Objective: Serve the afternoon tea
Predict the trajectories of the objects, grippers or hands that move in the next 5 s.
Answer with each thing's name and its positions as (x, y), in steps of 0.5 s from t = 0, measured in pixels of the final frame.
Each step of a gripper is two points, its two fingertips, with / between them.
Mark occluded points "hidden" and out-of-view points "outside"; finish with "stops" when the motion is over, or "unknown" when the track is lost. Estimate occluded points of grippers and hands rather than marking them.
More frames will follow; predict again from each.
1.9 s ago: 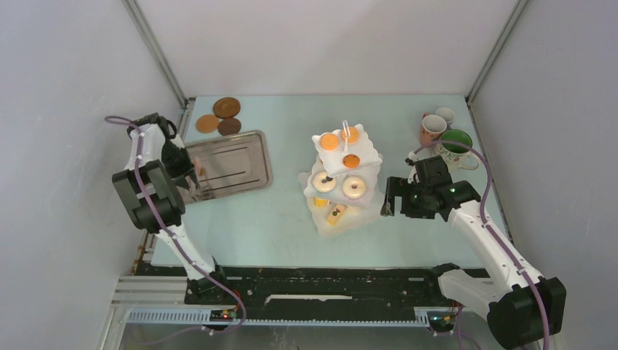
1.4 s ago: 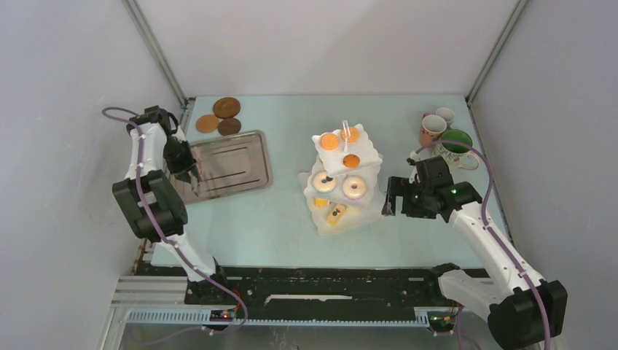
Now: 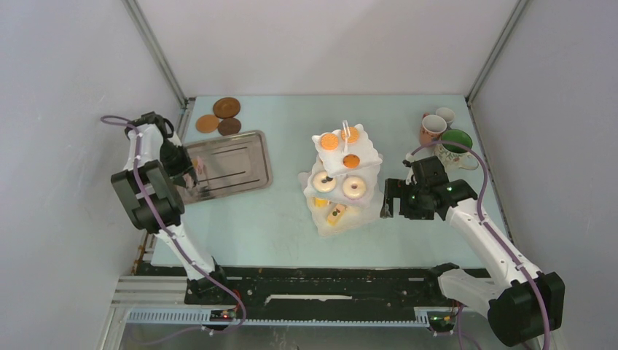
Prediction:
pink-tipped tongs: (196, 178) (196, 178) (199, 177) (200, 176) (204, 169) (224, 167) (245, 166) (271, 167) (303, 178) (321, 181) (323, 182)
rectangular orange biscuit: (200, 169) (200, 169) (201, 169) (205, 171) (213, 176) hidden hidden hidden hidden hidden hidden
robot's left gripper: (190, 187)/(197, 183) (194, 187)/(199, 184) (196, 189)/(200, 186) (199, 188)/(203, 185) (205, 182)/(209, 179) (218, 179)/(222, 176) (238, 178)/(242, 176) (270, 185)/(274, 184) (304, 200)/(309, 200) (317, 201)/(321, 200) (316, 203)/(321, 203)

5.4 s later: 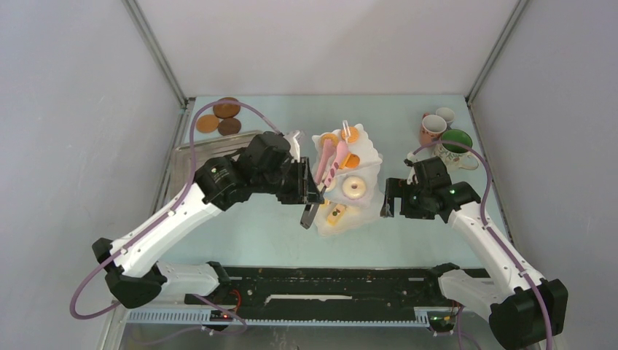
pink-tipped tongs: (324, 183) (317, 181) (263, 187) (236, 175) stops
robot's left gripper: (317, 200)/(323, 200) (310, 197)/(317, 197) (251, 197)/(259, 196) (232, 192)/(238, 187) (234, 183)/(242, 175) (226, 179)/(243, 162) (220, 120)/(229, 106) (229, 126)/(233, 110) (243, 128)/(243, 111) (261, 117)/(266, 98) (200, 120)/(211, 105)
robot's right gripper: (382, 213)/(409, 215) (382, 213)/(409, 215) (382, 213)/(409, 215) (393, 205)/(422, 208) (407, 198)/(438, 206) (408, 195)/(438, 202) (412, 193)/(441, 205) (412, 189)/(438, 204) (417, 184)/(443, 199) stops

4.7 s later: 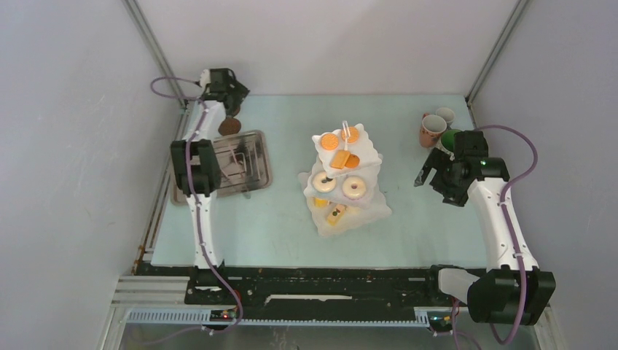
dark brown coaster: (229, 127) (229, 127) (229, 127) (245, 126) (262, 130) (275, 134) (280, 134) (293, 134) hidden (323, 136) (323, 136)
robot's left gripper: (234, 110)/(246, 94) (205, 125)/(215, 110) (215, 132)/(219, 114) (231, 123)/(236, 107) (277, 121)/(287, 107) (262, 125)/(276, 115) (281, 136)/(294, 126) (305, 133)/(315, 121) (329, 140)/(338, 127) (318, 131)/(330, 115) (266, 112)/(287, 102)
robot's right gripper: (417, 184)/(443, 199) (415, 183)/(440, 198) (414, 180)/(439, 197) (414, 181)/(439, 197) (415, 182)/(440, 198) (413, 184)/(439, 199) (414, 190)/(440, 204) (413, 193)/(439, 206) (413, 192)/(439, 205) (414, 185)/(440, 198) (414, 151)/(439, 167)

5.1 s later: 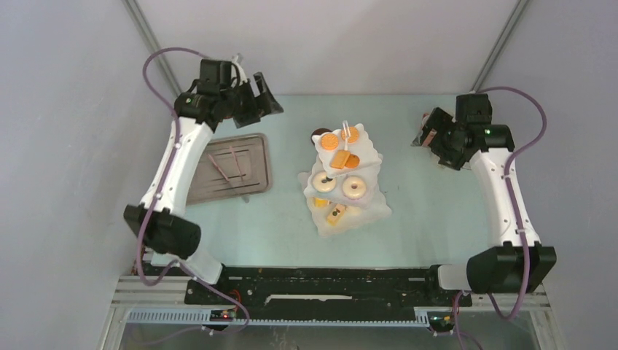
pink mug: (432, 130) (432, 130) (432, 130) (432, 130) (432, 130) (432, 130) (430, 129) (423, 130) (417, 126) (416, 118) (409, 122)
robot's left gripper: (261, 119)/(282, 110) (250, 146)/(273, 142) (242, 157)/(265, 153) (237, 160)/(260, 156) (236, 160)/(259, 156) (235, 160)/(259, 156) (250, 157)/(270, 152) (283, 138)/(295, 129) (307, 131)/(319, 119) (310, 133)/(319, 119) (338, 142)/(344, 127)
robot's right gripper: (415, 144)/(440, 160) (442, 138)/(460, 159) (445, 114)/(464, 124) (444, 107)/(458, 110) (441, 118)/(451, 120) (440, 126)/(447, 128) (444, 127)/(444, 128) (436, 129)/(436, 129) (434, 121)/(435, 121) (431, 120)/(432, 120) (425, 123)/(426, 123)

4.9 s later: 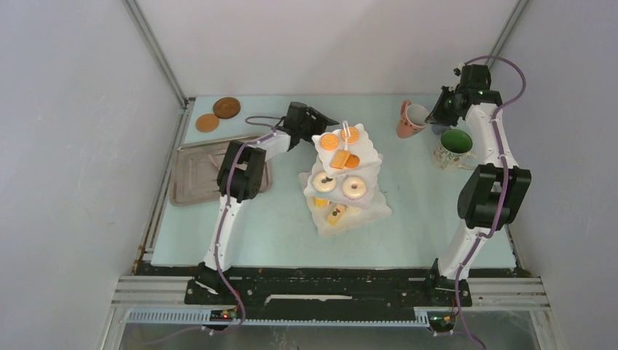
rectangular orange biscuit: (340, 159) (340, 159) (340, 159) (340, 159) (340, 159) (340, 159) (337, 161) (333, 166) (329, 170) (326, 170) (323, 170)
pink mug: (412, 120) (395, 128) (381, 132) (379, 135) (378, 139) (381, 135) (374, 133) (369, 134) (363, 135) (359, 139) (356, 142)
white tiered pastry stand: (344, 181) (344, 181) (344, 181) (344, 181) (344, 181) (344, 181) (341, 183) (337, 186) (333, 190) stops
robot's left gripper: (332, 139)/(338, 124) (349, 140)/(355, 124) (323, 138)/(333, 122) (306, 160)/(319, 147) (294, 179)/(311, 168) (297, 200)/(304, 195) (307, 196)/(309, 195) (300, 201)/(300, 201) (295, 203)/(295, 203) (288, 209)/(293, 205) (279, 202)/(288, 195)
robot's right gripper: (427, 120)/(428, 121) (409, 126)/(409, 127) (391, 134)/(391, 134) (390, 132)/(390, 133) (392, 139)/(393, 139) (394, 132)/(394, 132) (392, 132)/(392, 132) (385, 134)/(386, 134) (376, 132)/(377, 132) (372, 136)/(373, 136) (369, 137)/(370, 137)

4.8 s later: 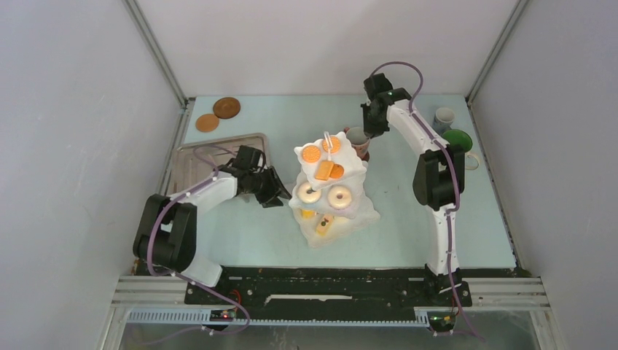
brown wooden saucer: (227, 107) (227, 107) (227, 107) (227, 107) (227, 107) (230, 108) (247, 114) (271, 124) (285, 138) (296, 147) (299, 149)
robot's left gripper: (283, 204)/(291, 198) (263, 194)/(277, 183) (222, 134)/(235, 116) (217, 94)/(220, 77) (222, 101)/(218, 84) (237, 113)/(231, 97) (255, 120)/(250, 103) (273, 133)/(273, 115) (290, 145)/(297, 127) (306, 151)/(314, 133) (309, 148)/(319, 130)
robot's right gripper: (370, 137)/(371, 137) (365, 138)/(371, 138) (367, 121)/(390, 123) (393, 137)/(417, 140) (405, 142)/(429, 147) (412, 138)/(436, 145) (425, 131)/(449, 138) (432, 136)/(456, 144) (422, 140)/(447, 147) stops

